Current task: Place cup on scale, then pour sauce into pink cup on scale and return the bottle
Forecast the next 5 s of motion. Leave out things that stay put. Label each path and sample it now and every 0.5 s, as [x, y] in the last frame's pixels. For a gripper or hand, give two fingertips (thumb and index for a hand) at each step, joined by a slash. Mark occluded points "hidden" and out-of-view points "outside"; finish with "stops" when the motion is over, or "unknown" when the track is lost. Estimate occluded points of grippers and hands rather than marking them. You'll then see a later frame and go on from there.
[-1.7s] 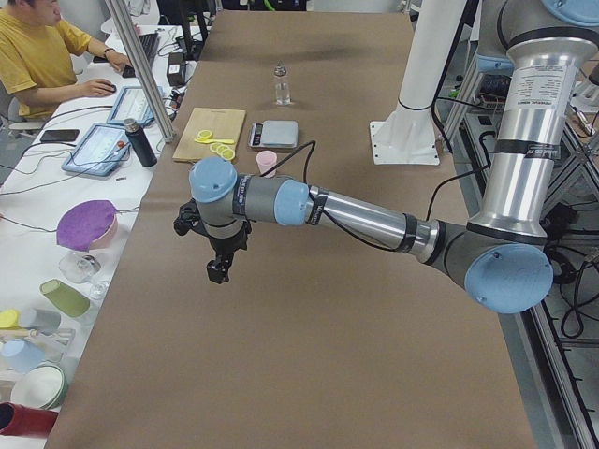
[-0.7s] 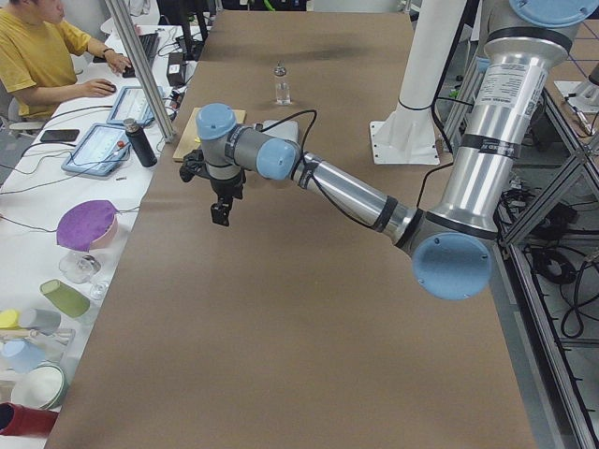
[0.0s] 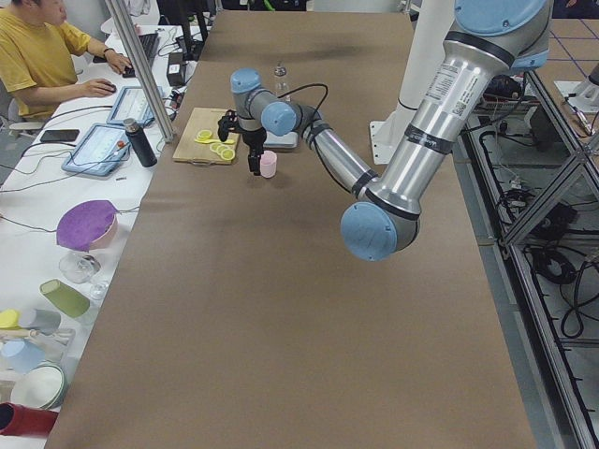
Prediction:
pink cup: [267, 164] [267, 164] [267, 164] [267, 164] [267, 164] [266, 162] [265, 158] [268, 145] [272, 132] [275, 118] [276, 116]
robot's left gripper: [254, 179]/[258, 159] [266, 169]/[267, 151] [263, 170]/[264, 153] [264, 172]/[264, 159] [266, 173]/[267, 162] [266, 170]/[267, 166] [265, 163]/[265, 163] [262, 139]/[262, 138] [270, 124]/[270, 124] [277, 119]/[277, 119] [280, 122]/[280, 122]

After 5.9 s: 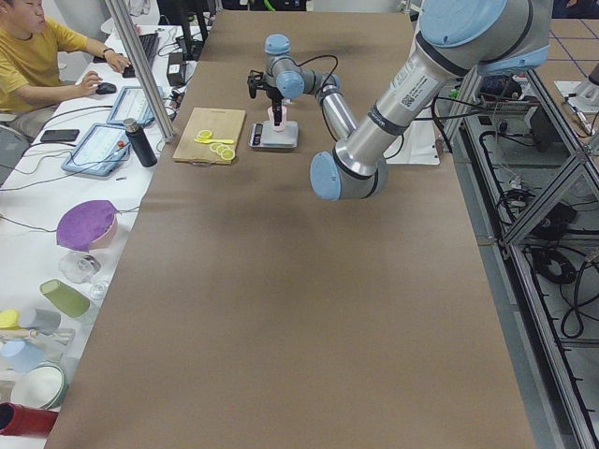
hand on the left: [95, 79]/[101, 80] [99, 80]/[107, 82] [102, 82]/[112, 85] [103, 82]/[113, 85] stops
hand on the right: [119, 72]/[128, 68] [119, 72]/[128, 68] [119, 72]/[128, 68] [119, 72]/[128, 68] [120, 71]/[129, 66] [122, 70]/[130, 64] [122, 70]/[130, 64] [122, 70]/[130, 64] [122, 70]/[130, 64] [122, 70]/[130, 64] [94, 52]/[99, 45]
robot's left gripper: [276, 126]/[274, 110] [258, 139]/[260, 120] [242, 155]/[247, 135] [237, 162]/[243, 142] stops
robot's right gripper: [286, 6]/outside [286, 5]/outside [290, 9]/[284, 2] [295, 32]/[288, 25] [299, 50]/[294, 42] [303, 62]/[297, 53] [303, 69]/[297, 60] [302, 73]/[295, 63] [300, 76]/[294, 65] [299, 81]/[292, 71] [297, 85]/[290, 74]

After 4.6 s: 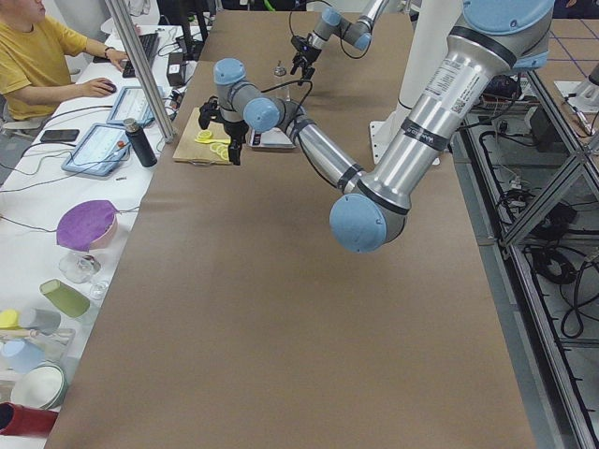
hand on the right: [122, 70]/[130, 64] [87, 47]/[91, 39] [52, 24]/[51, 15] [40, 13]/[39, 4] [53, 16]/[54, 8] [90, 27]/[97, 20] [123, 40]/[136, 34] [123, 44]/[135, 39] stops
robot's right gripper: [298, 83]/[291, 72] [296, 84]/[289, 74] [293, 84]/[286, 73] [291, 87]/[283, 76] [289, 89]/[282, 78] [287, 91]/[279, 80] stops

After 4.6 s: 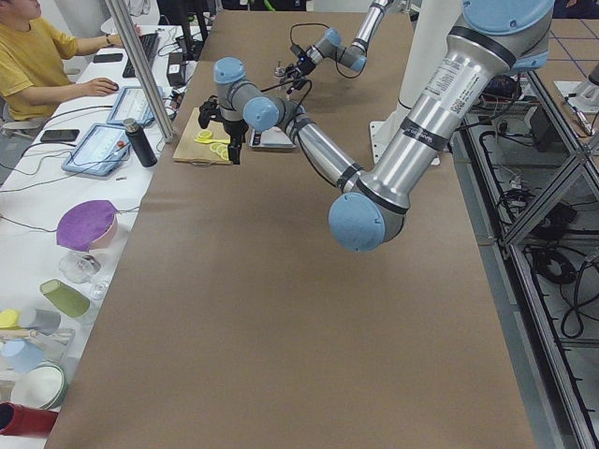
clear glass sauce bottle: [282, 86] [282, 86] [282, 86] [282, 86] [281, 85] [280, 84] [278, 81] [275, 77] [274, 72] stops
hand on the right: [123, 46]/[134, 41] [123, 46]/[134, 41] [123, 46]/[134, 41] [124, 45]/[135, 41] [129, 44]/[142, 40] [134, 42]/[149, 39] [137, 41]/[153, 38] [137, 41]/[153, 38] [131, 40]/[146, 36] [124, 39]/[137, 34] [124, 42]/[136, 36]
robot's left gripper: [237, 164]/[242, 144] [237, 164]/[242, 144] [237, 165]/[242, 144] [236, 165]/[242, 144] [236, 165]/[242, 144] [236, 164]/[242, 144] [236, 164]/[242, 144] [233, 166]/[240, 145] [219, 185]/[231, 164] [213, 214]/[230, 193] [218, 240]/[237, 217]
robot's right gripper: [286, 92]/[279, 82] [284, 90]/[277, 80] [282, 91]/[276, 82] [281, 92]/[275, 84] [281, 93]/[275, 85] [280, 93]/[275, 86] [276, 90]/[271, 83] [272, 87]/[268, 78] [273, 81]/[267, 70] stops

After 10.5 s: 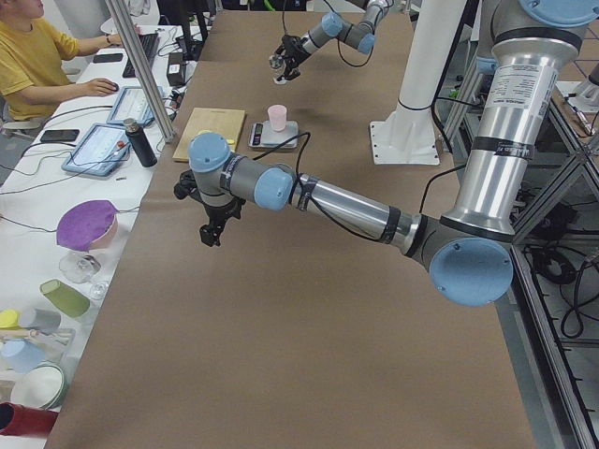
clear glass sauce bottle: [278, 68] [277, 66] [279, 70] [281, 75] [284, 79] [286, 82] stops
robot's right gripper: [277, 78]/[270, 65] [275, 75]/[271, 65] [277, 76]/[274, 68] [278, 83]/[275, 75] [281, 86]/[278, 78] [284, 89]/[280, 81] [285, 90]/[281, 82] [286, 91]/[282, 83] [286, 91]/[281, 83] [287, 90]/[282, 81] [289, 87]/[283, 77]

